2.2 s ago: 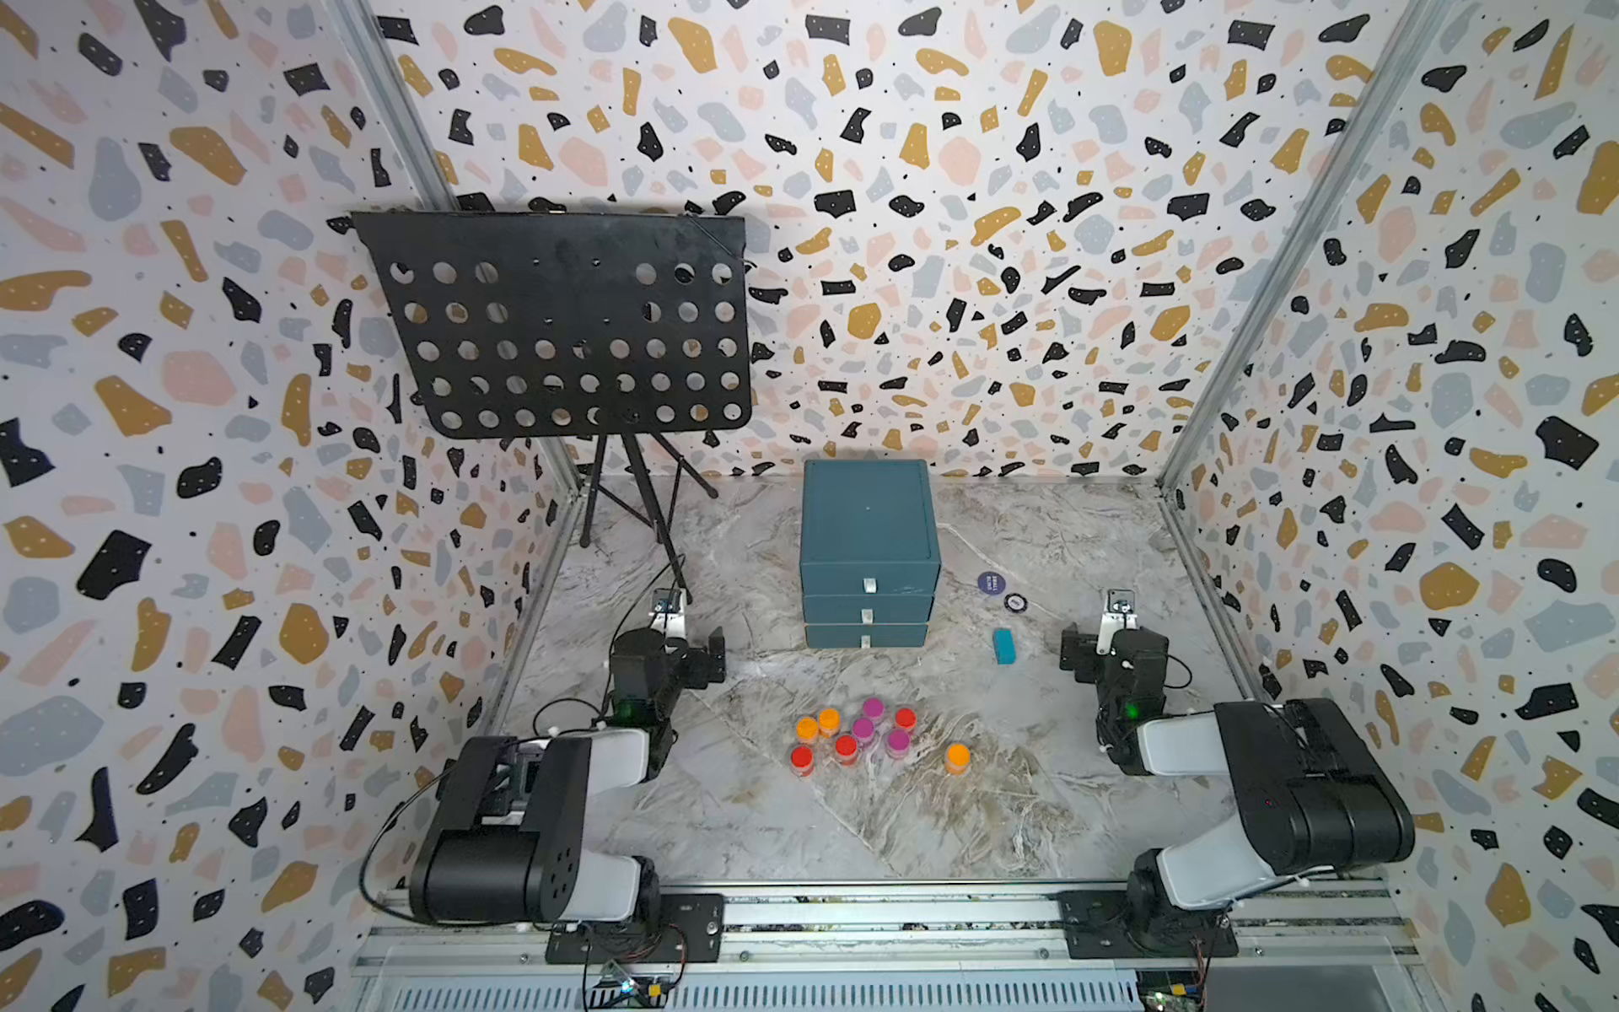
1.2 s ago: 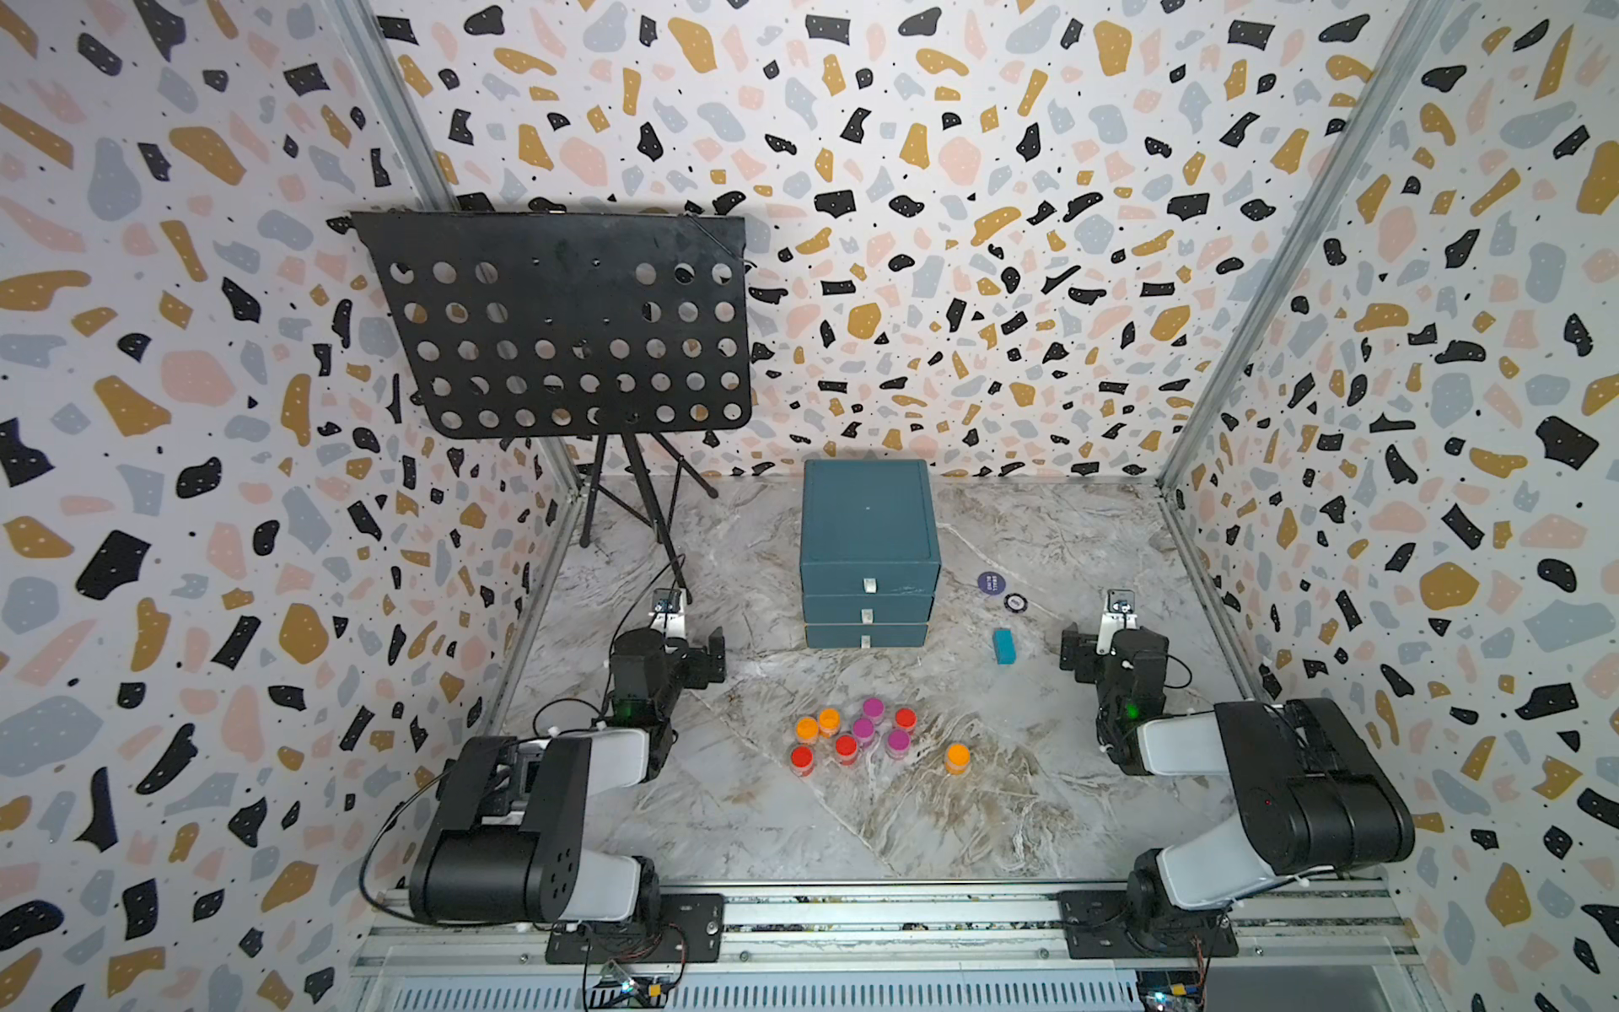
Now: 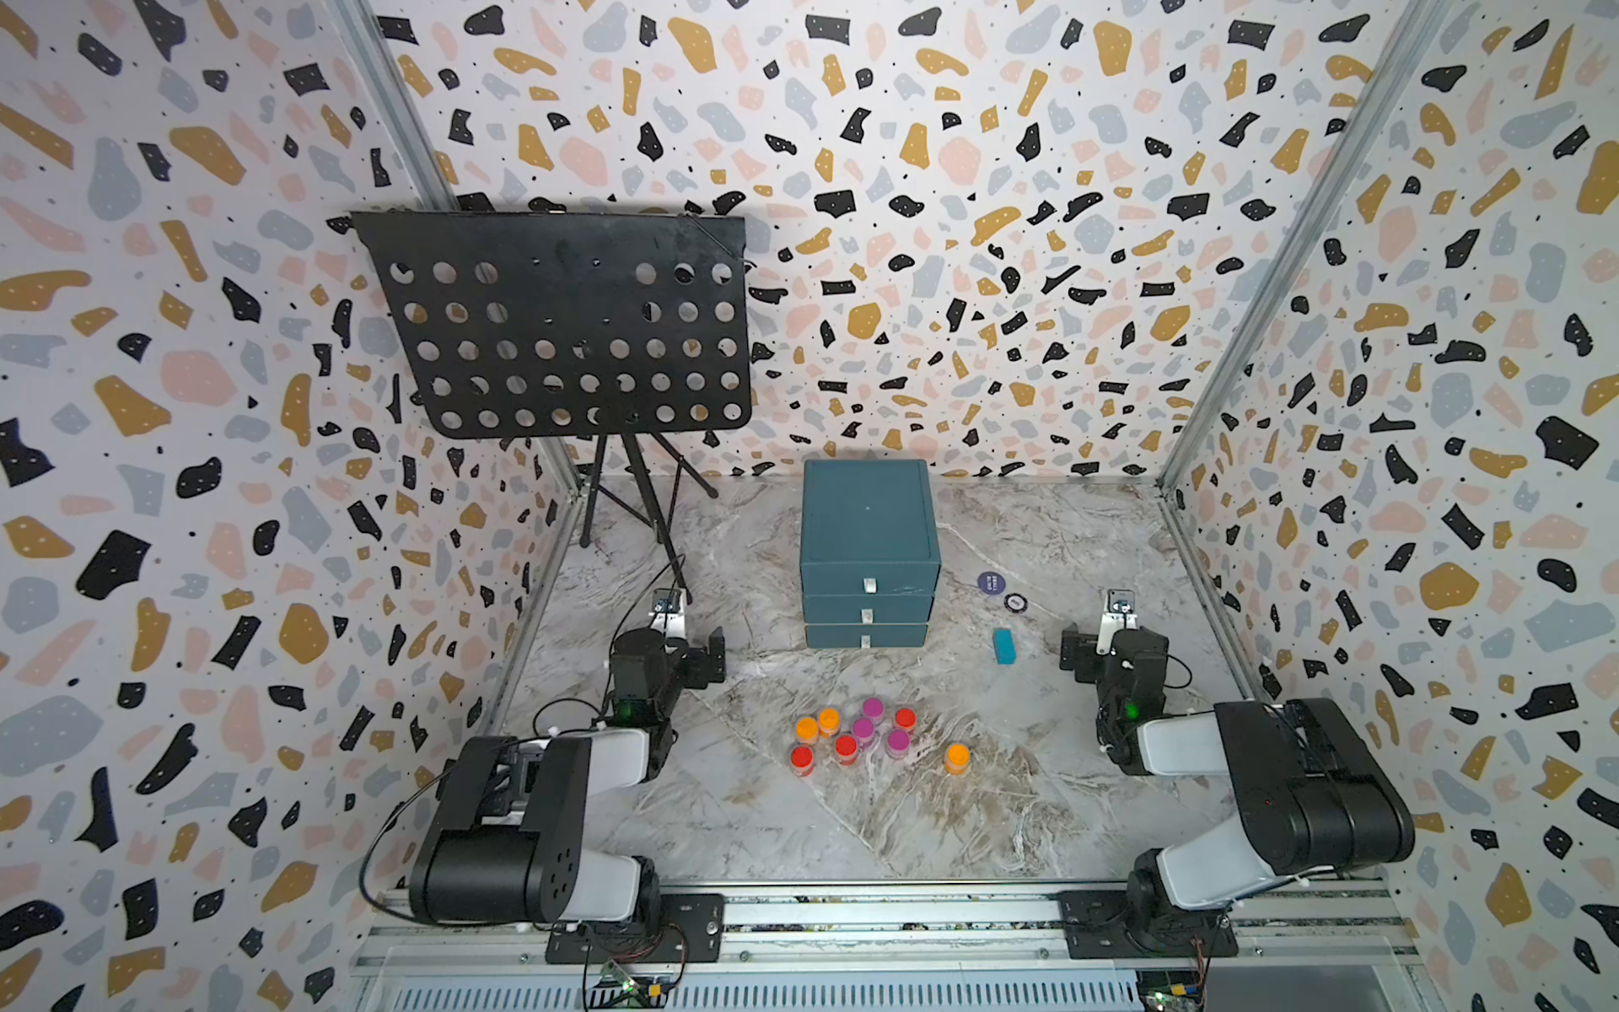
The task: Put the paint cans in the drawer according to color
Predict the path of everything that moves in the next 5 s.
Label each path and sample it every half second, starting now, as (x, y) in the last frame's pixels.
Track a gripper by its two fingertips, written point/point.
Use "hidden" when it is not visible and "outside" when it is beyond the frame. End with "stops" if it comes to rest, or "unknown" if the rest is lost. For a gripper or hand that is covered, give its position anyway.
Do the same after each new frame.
teal drawer cabinet: (868, 552) (868, 552) (868, 552) (868, 552) (868, 552) (868, 552) (870, 550) (878, 543) (885, 535) (891, 532) (900, 534)
robot's left gripper: (658, 629)/(720, 632) (658, 629)/(720, 632) (580, 612)/(642, 572) (651, 606)/(708, 572) (768, 576)/(826, 558) (796, 564)/(848, 549) (808, 556)/(855, 541) (816, 550)/(861, 534) (825, 545)/(870, 528) stops
robot's right gripper: (1076, 626)/(1141, 631) (1076, 627)/(1141, 632) (1112, 580)/(1185, 597) (1044, 622)/(1102, 632) (945, 627)/(985, 629) (909, 606)/(943, 609) (872, 586)/(905, 592) (871, 576)/(888, 578) (895, 562)/(898, 562) (914, 582)/(916, 582) (926, 608)/(950, 608)

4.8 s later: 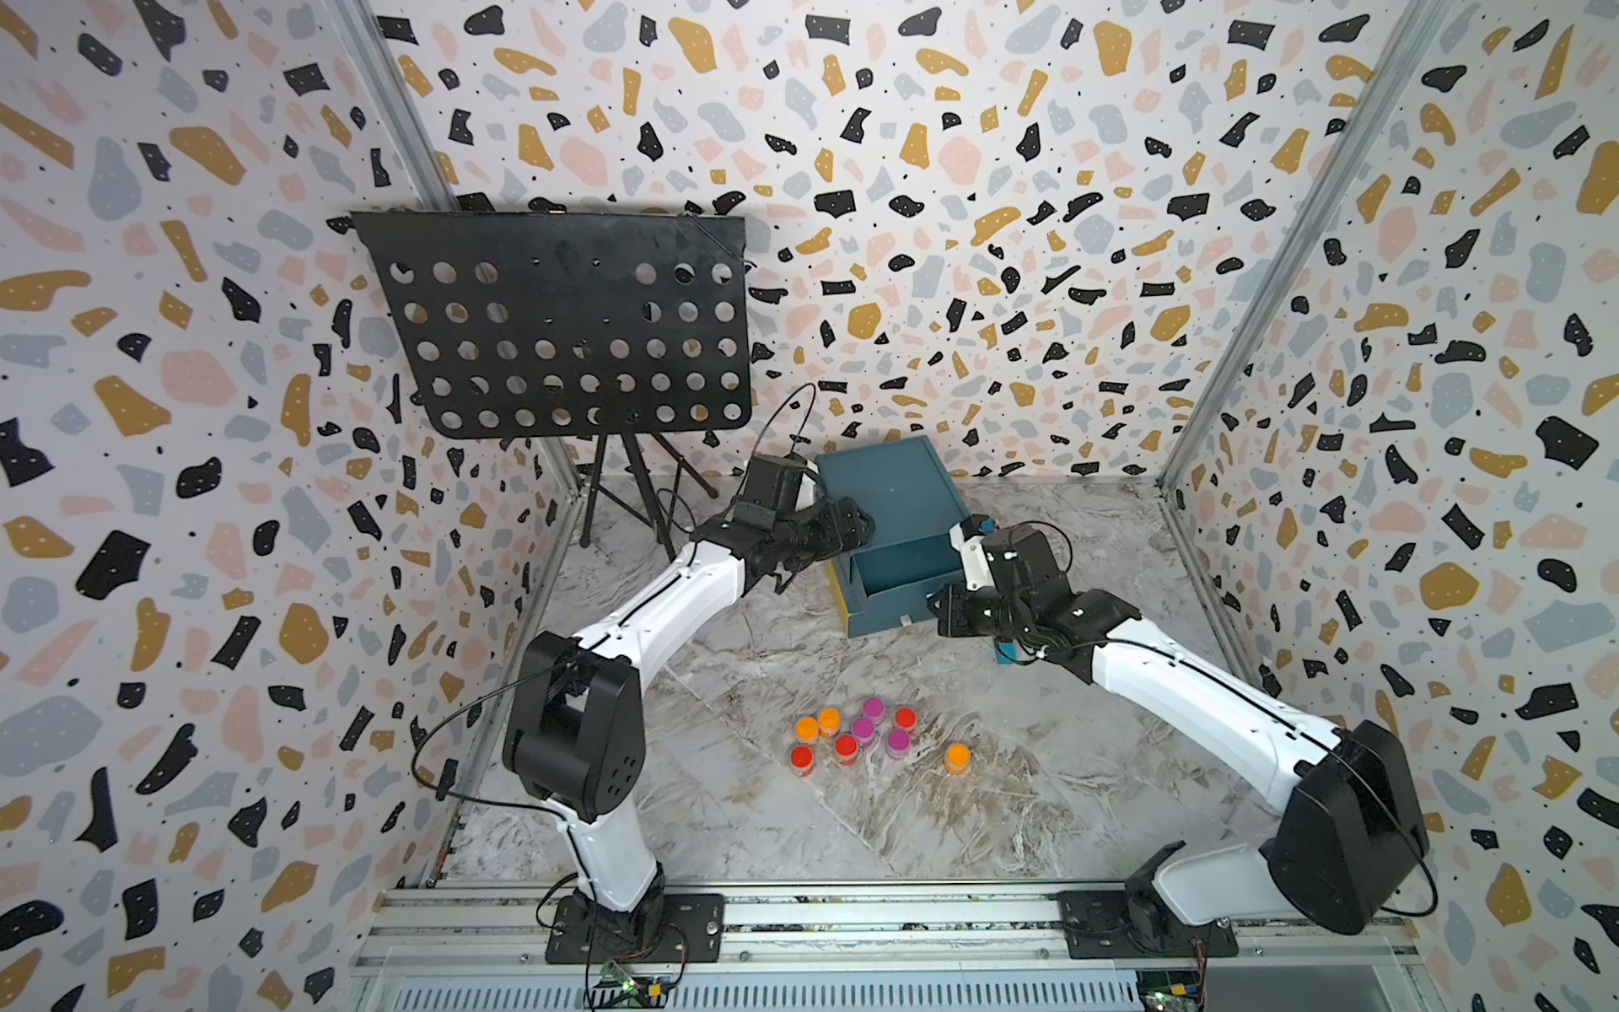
robot's left gripper: (828, 544)/(873, 524) (810, 530)/(865, 514) (770, 581)/(830, 572) (758, 637)/(819, 629) (759, 641)/(818, 633) (758, 644)/(818, 635) (757, 648)/(817, 638) (756, 650)/(816, 640) (762, 630)/(821, 621) (793, 559)/(851, 548) (806, 551)/(862, 538)
robot's right gripper: (931, 602)/(933, 602) (940, 603)/(974, 601) (976, 676)/(1014, 671) (970, 734)/(1009, 728) (953, 744)/(993, 737) (942, 750)/(982, 742) (943, 759)/(981, 751) (953, 761)/(972, 755) (959, 686)/(981, 681) (930, 560)/(953, 554) (921, 549)/(942, 545)

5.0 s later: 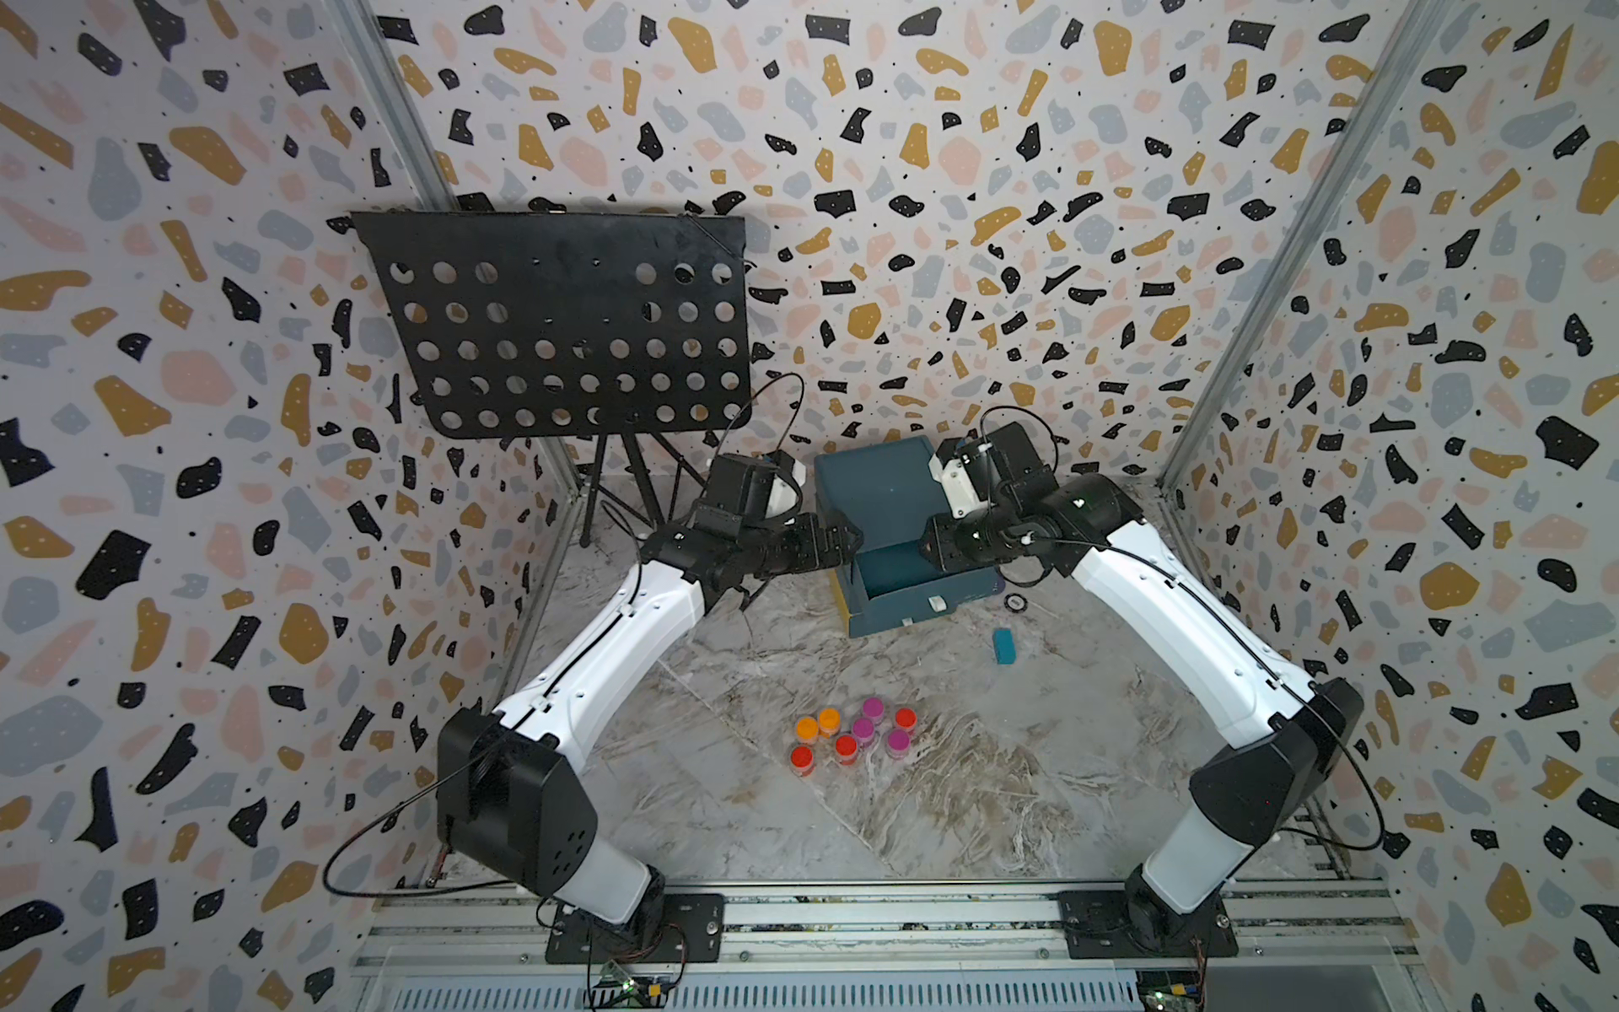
robot's right gripper: (921, 549)/(942, 545) (907, 562)/(928, 558) (891, 573)/(917, 567) (889, 567)/(929, 558) (895, 615)/(928, 598) (834, 698)/(864, 677) (813, 722)/(841, 702) (802, 722)/(829, 703) (782, 738)/(810, 717) stops

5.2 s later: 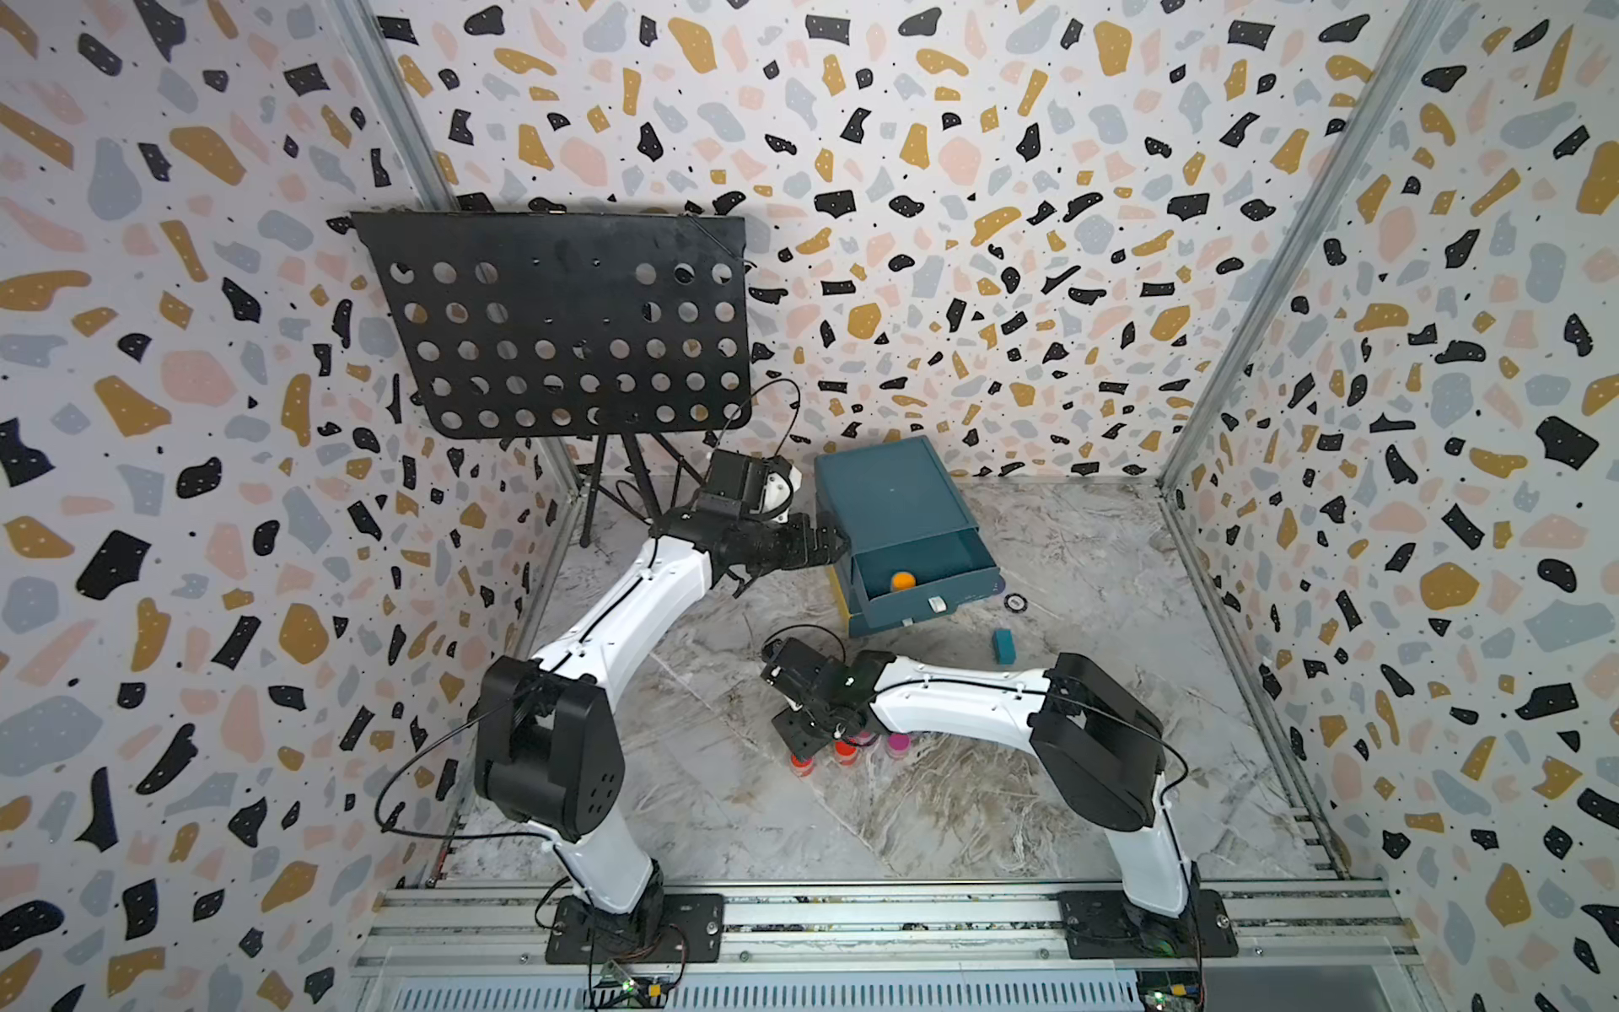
robot's right gripper: (785, 739)/(813, 717) (793, 730)/(812, 717) (806, 665)/(827, 651) (914, 540)/(937, 535) (906, 564)/(935, 557) (899, 584)/(940, 568) (841, 706)/(877, 685) (820, 724)/(854, 702) (820, 730)/(849, 712) (830, 714)/(848, 702) (899, 561)/(922, 553)

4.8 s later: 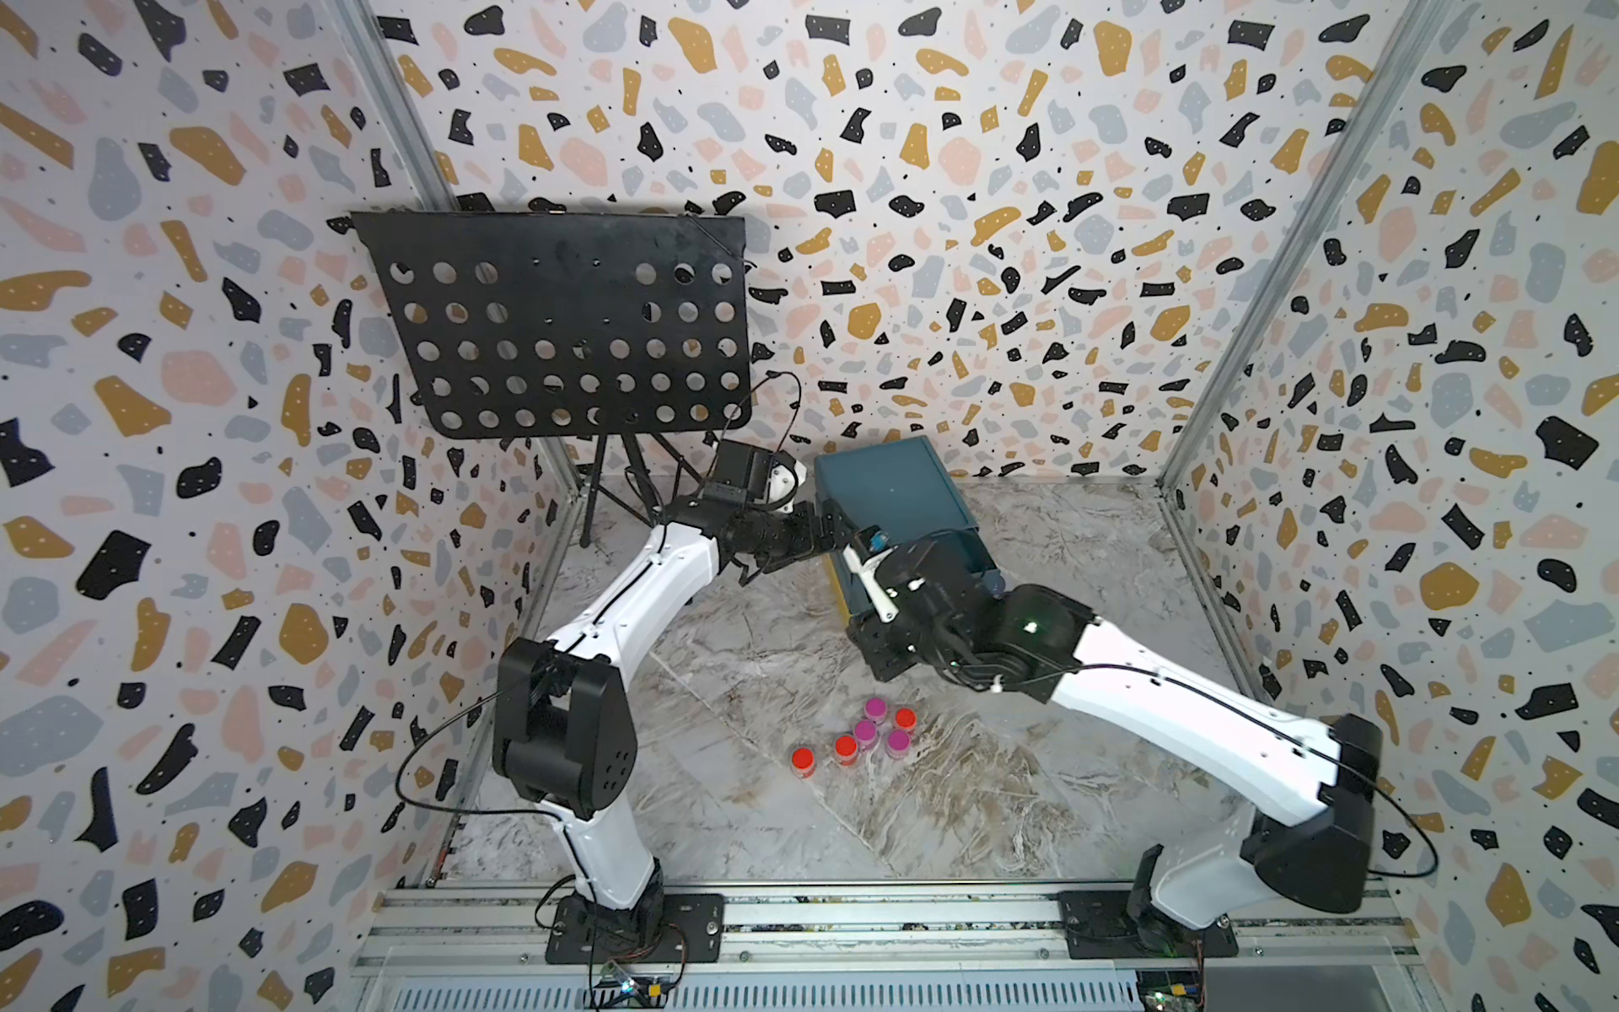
robot's right gripper: (851, 631)/(873, 619) (939, 540)/(962, 535) (936, 557)/(970, 549) (979, 572)/(1003, 568) (955, 602)/(957, 602) (917, 559)/(919, 559) (927, 576)/(950, 581) (904, 591)/(926, 598) (898, 591)/(910, 597) (911, 594)/(912, 595) (932, 640)/(934, 641)

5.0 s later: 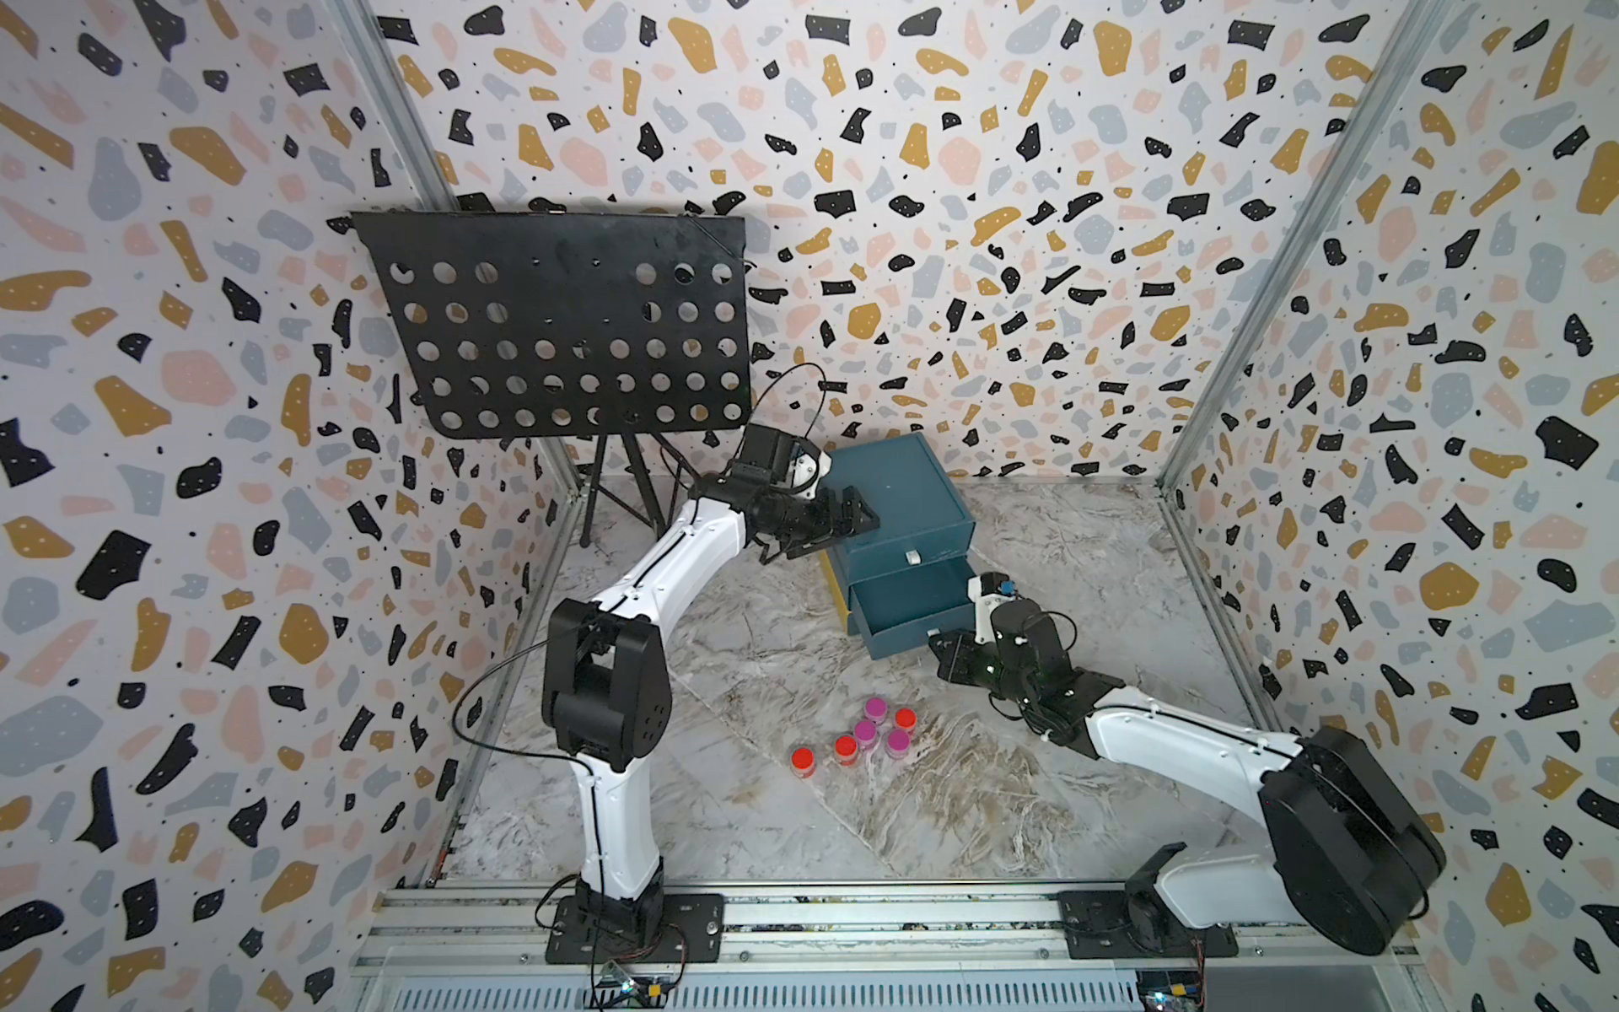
red paint can: (802, 756) (802, 756) (802, 756) (802, 756) hidden hidden (875, 622) hidden hidden hidden (903, 627)
robot's right gripper: (932, 640)/(934, 641) (931, 668)/(958, 667) (885, 716)/(913, 704) (800, 762)/(825, 741) (782, 769)/(807, 747) (790, 769)/(804, 755) (833, 659)/(851, 644) (895, 618)/(915, 610) (886, 622)/(916, 614) (888, 612)/(923, 602) (852, 736)/(885, 721)

